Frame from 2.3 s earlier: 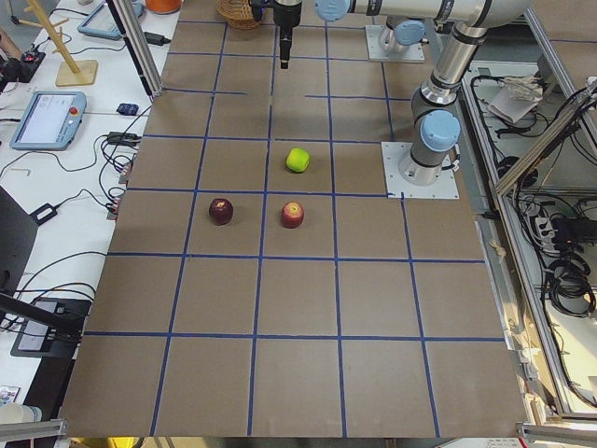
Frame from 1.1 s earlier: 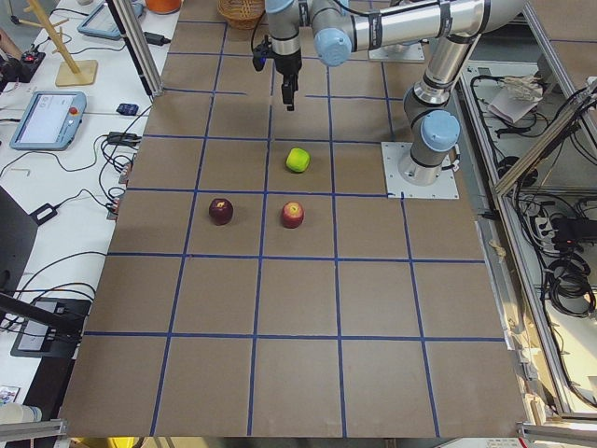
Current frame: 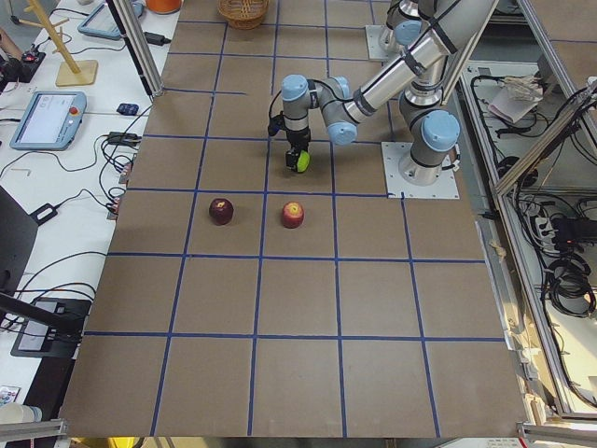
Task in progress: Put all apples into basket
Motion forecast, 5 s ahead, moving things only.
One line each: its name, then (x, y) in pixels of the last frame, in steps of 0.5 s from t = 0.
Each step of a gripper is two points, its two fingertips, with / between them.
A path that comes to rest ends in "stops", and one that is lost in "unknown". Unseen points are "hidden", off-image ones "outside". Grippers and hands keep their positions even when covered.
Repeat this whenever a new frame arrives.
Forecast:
green apple: (298, 160) (287, 148) (283, 124) (281, 97) (280, 86) (280, 86) (280, 86) (280, 86) (272, 69) (262, 49) (253, 30)
red-yellow apple: (292, 215) (292, 215) (292, 215) (292, 215) (292, 215) (292, 215) (292, 215) (292, 215) (288, 206) (283, 196) (278, 186)
robot's left gripper: (295, 171)/(304, 155) (287, 162)/(292, 147) (283, 114)/(281, 100) (285, 94)/(282, 80) (275, 89)/(271, 73) (260, 107)/(258, 90) (264, 156)/(265, 137) (286, 207)/(289, 185) (293, 223)/(296, 202) (290, 227)/(293, 206) (276, 197)/(279, 181)
robot's right gripper: outside outside outside outside (290, 0)/outside (279, 15)/(281, 4) (279, 55)/(276, 44) (281, 82)/(277, 70) (283, 93)/(280, 81) (277, 90)/(275, 80) (252, 39)/(254, 29)

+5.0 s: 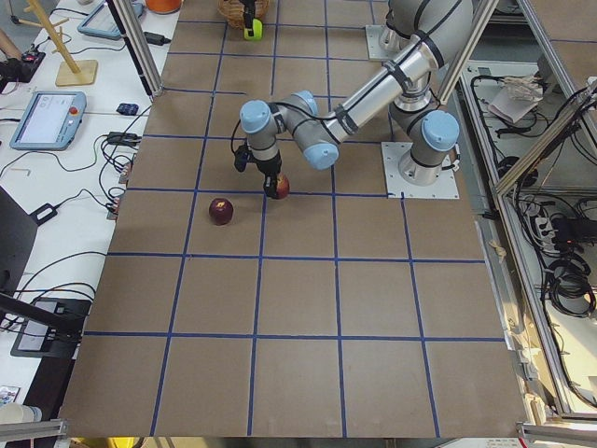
red-yellow apple: (278, 186) (273, 130) (269, 90) (272, 89) (274, 89) (274, 89) (274, 89) (274, 89) hidden hidden hidden
dark red apple: (221, 211) (221, 211) (221, 211) (221, 211) (221, 211) (221, 211) (221, 211) (221, 211) (227, 193) (236, 162) (246, 131)
robot's left gripper: (276, 197)/(279, 181) (264, 131)/(261, 117) (274, 97)/(269, 84) (276, 94)/(272, 80) (260, 101)/(257, 84) (232, 155)/(234, 135) (214, 200)/(222, 178) (213, 219)/(222, 198) (218, 224)/(226, 207) (230, 194)/(234, 177) (247, 143)/(247, 129)
robot's right gripper: (252, 39)/(254, 29) outside outside outside outside outside (248, 33)/(247, 22) (263, 73)/(265, 61) (271, 89)/(274, 77) (279, 96)/(281, 84) (274, 95)/(276, 85)

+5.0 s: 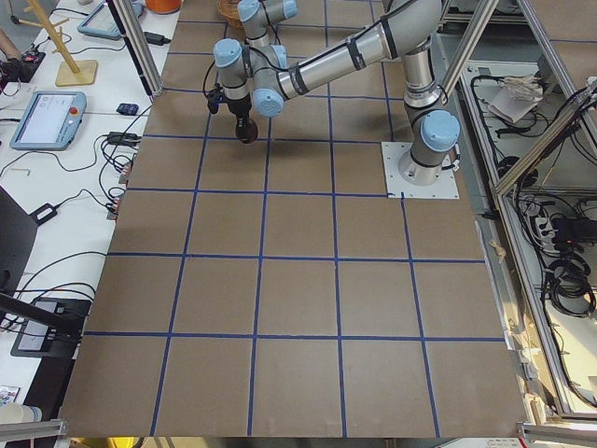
dark red apple: (246, 131) (259, 102) (269, 93) (276, 88) stops
robot's left gripper: (247, 143)/(247, 129) (261, 114)/(258, 102) (276, 93)/(272, 82) (273, 88)/(269, 73) (272, 71)/(270, 57) (290, 62)/(288, 44) (295, 69)/(292, 51) (293, 68)/(290, 49) (289, 63)/(285, 46) stops
robot's right gripper: (274, 95)/(276, 85) (253, 54)/(258, 44) (248, 8)/outside outside (251, 3)/outside (252, 7)/outside outside (250, 6)/outside (258, 43)/(262, 31) (268, 73)/(270, 61) (274, 88)/(276, 75)

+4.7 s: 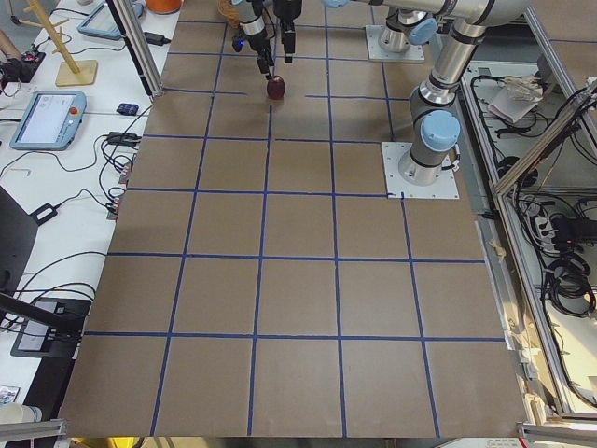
dark red apple: (276, 88) (276, 88) (269, 75) (261, 59) (254, 41) (249, 14) (247, 5) stops
robot's right gripper: (271, 82)/(273, 69) (277, 91)/(278, 78) (278, 96)/(280, 83) (271, 90)/(273, 80) (251, 40)/(256, 30) (245, 6)/outside (247, 4)/outside (248, 10)/(250, 1) (248, 12)/(249, 2) outside outside

